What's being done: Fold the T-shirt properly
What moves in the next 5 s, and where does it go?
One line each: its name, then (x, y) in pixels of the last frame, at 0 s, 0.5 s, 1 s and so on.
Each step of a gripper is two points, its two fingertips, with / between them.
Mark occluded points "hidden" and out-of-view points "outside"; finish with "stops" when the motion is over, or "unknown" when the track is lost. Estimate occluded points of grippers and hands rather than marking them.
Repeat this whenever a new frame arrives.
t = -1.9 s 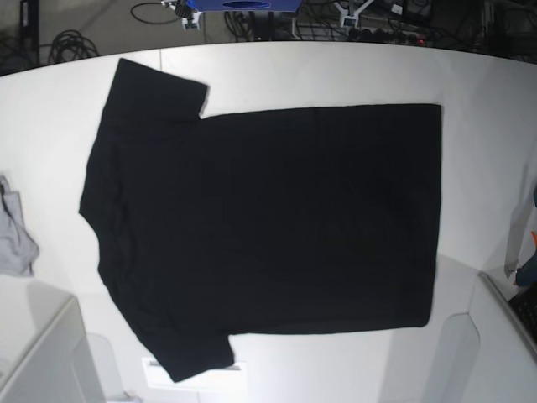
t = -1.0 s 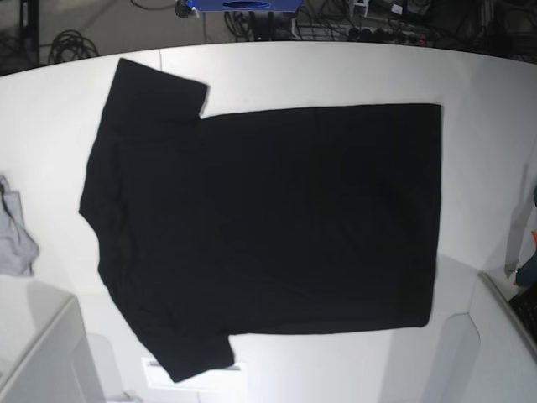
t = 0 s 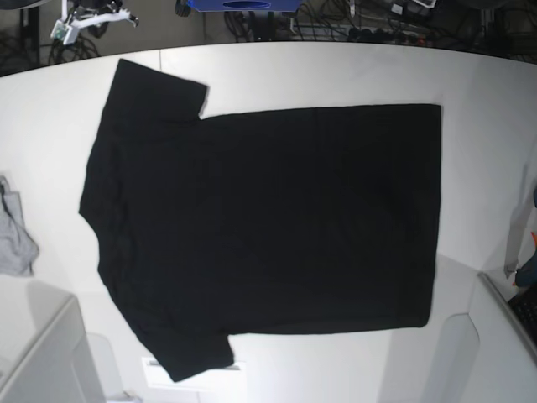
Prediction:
black T-shirt: (255, 220) (255, 220) (255, 220) (255, 220) (256, 219) (258, 215) (259, 212) (268, 196) (275, 191) (279, 209) (282, 231)
robot's left gripper: (396, 9)/(396, 8) (464, 83)/(464, 83) (491, 73)/(471, 76) (493, 85)/(474, 89) (456, 101)/(438, 105) (439, 122)/(423, 128) (425, 123)/(425, 123) (447, 82)/(446, 82) (457, 95)/(456, 95) (479, 137)/(478, 137) (465, 164)/(464, 164)
robot's right gripper: (92, 43)/(92, 43) (107, 122)/(95, 107) (107, 120)/(94, 106) (129, 112)/(116, 102) (120, 108)/(120, 108) (120, 108)/(120, 108) (120, 108)/(120, 108) (127, 72)/(127, 72) (124, 110)/(123, 110) (123, 178)/(122, 178) (132, 218)/(131, 218)

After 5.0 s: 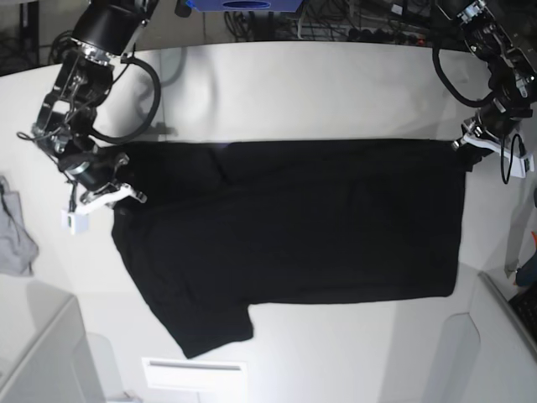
black T-shirt: (282, 231) (280, 233) (280, 234) (279, 234) (279, 234) (279, 233) (279, 233) (279, 233) (282, 174) (286, 149) (287, 147)
robot's left gripper: (465, 164)/(464, 164) (464, 183)/(463, 183) (461, 193)/(461, 193) (479, 189)/(458, 207) (491, 129)/(467, 149) (470, 151)/(447, 172) (458, 162)/(439, 182) (446, 165)/(445, 166) (458, 104)/(456, 105) (470, 86)/(468, 87) (469, 86)/(468, 87)
robot's right gripper: (132, 218)/(131, 218) (138, 240)/(138, 239) (136, 242)/(135, 241) (129, 245)/(113, 234) (111, 158)/(98, 144) (112, 156)/(103, 137) (108, 180)/(101, 160) (103, 172)/(102, 171) (96, 106)/(95, 105) (103, 84)/(102, 83) (103, 80)/(102, 79)

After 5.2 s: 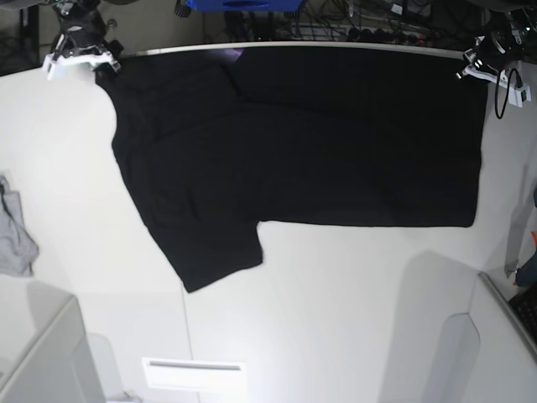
black T-shirt: (288, 146) (288, 146) (288, 146) (288, 146) (288, 146) (288, 146) (288, 146) (288, 146) (288, 147) (290, 139) (293, 114)
robot's left gripper: (469, 86)/(468, 87) (528, 100)/(504, 117) outside/(515, 138) outside/(514, 137) outside/(509, 166) (504, 207)/(475, 219) (488, 214)/(460, 224) (481, 218)/(459, 225) (465, 224)/(465, 224) (464, 215)/(463, 216) (474, 173)/(473, 173)
robot's right gripper: (106, 82)/(100, 74) (69, 117)/(59, 104) (135, 243)/(119, 235) (166, 258)/(149, 252) (160, 252)/(160, 252) (161, 252)/(161, 252) (162, 252)/(161, 252) (161, 252)/(161, 252) (153, 250)/(153, 250) (134, 242)/(134, 242) (117, 168)/(116, 168)

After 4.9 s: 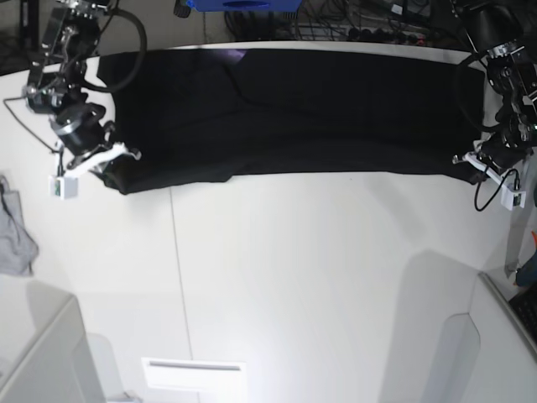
black T-shirt: (293, 115) (294, 109) (294, 106) (296, 102) (296, 100) (297, 100) (296, 109) (285, 141) (278, 159) stops
robot's left gripper: (472, 178)/(471, 178) (471, 158)/(470, 158) (479, 160)/(478, 160) (487, 140)/(486, 140) (484, 127)/(483, 127) (529, 138)/(503, 135) (467, 101)/(467, 101) (448, 163)/(448, 163) (472, 190)/(472, 190) (495, 182)/(467, 191) (460, 185)/(431, 196)
robot's right gripper: (117, 190)/(116, 190) (124, 120)/(124, 120) (124, 119)/(124, 119) (128, 95)/(128, 94) (126, 94)/(126, 94) (128, 100)/(117, 97) (157, 107)/(157, 107) (133, 166)/(133, 166) (126, 185)/(125, 185) (134, 183)/(134, 183) (135, 176)/(134, 176)

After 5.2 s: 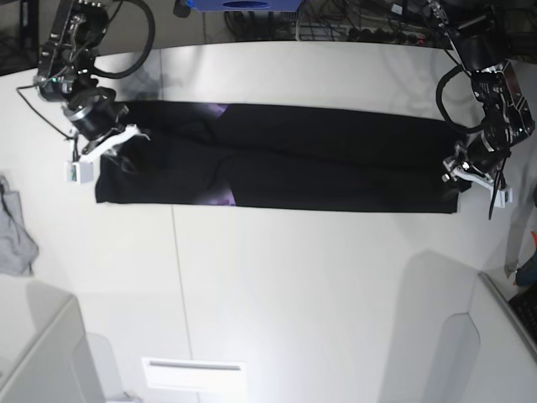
black T-shirt: (277, 159) (310, 158) (280, 158) (267, 158) stops
robot's left gripper: (454, 186)/(438, 194) (478, 186)/(475, 186) (385, 174)/(382, 174) (348, 190)/(346, 191) (329, 189)/(326, 189) (324, 187)/(321, 188) (324, 187)/(321, 188) (292, 180)/(267, 179) (364, 186)/(364, 186) (392, 173)/(392, 173) (470, 156)/(470, 156)
robot's right gripper: (134, 176)/(133, 176) (134, 177)/(134, 177) (134, 178)/(134, 178) (134, 177)/(134, 177) (134, 177)/(133, 177) (133, 177)/(133, 177) (134, 177)/(133, 177) (133, 177)/(133, 177) (133, 174)/(133, 174) (148, 194)/(135, 192) (137, 182)/(117, 169)

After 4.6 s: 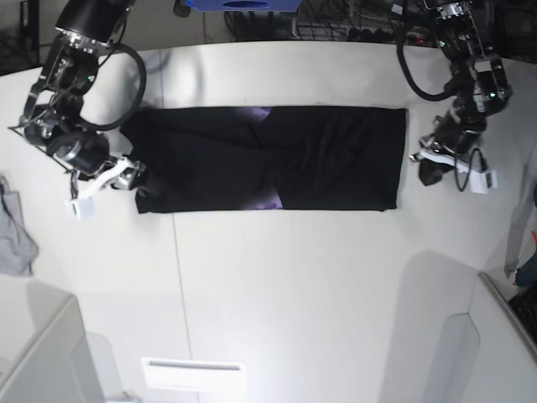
robot's left gripper: (432, 184)/(432, 184) (466, 157)/(465, 157) (419, 160)/(419, 160) (391, 165)/(391, 165) (317, 165)/(317, 165) (312, 159)/(312, 159) (316, 151)/(316, 151) (318, 151)/(318, 151) (372, 139)/(372, 139) (447, 134)/(447, 134) (484, 123)/(484, 123)
robot's right gripper: (148, 198)/(123, 189) (146, 181)/(124, 170) (184, 167)/(162, 160) (161, 163)/(158, 162) (157, 179)/(153, 179) (236, 179)/(232, 180) (275, 174)/(270, 175) (284, 164)/(280, 165) (285, 163)/(278, 165) (328, 158)/(300, 167) (360, 155)/(333, 177)

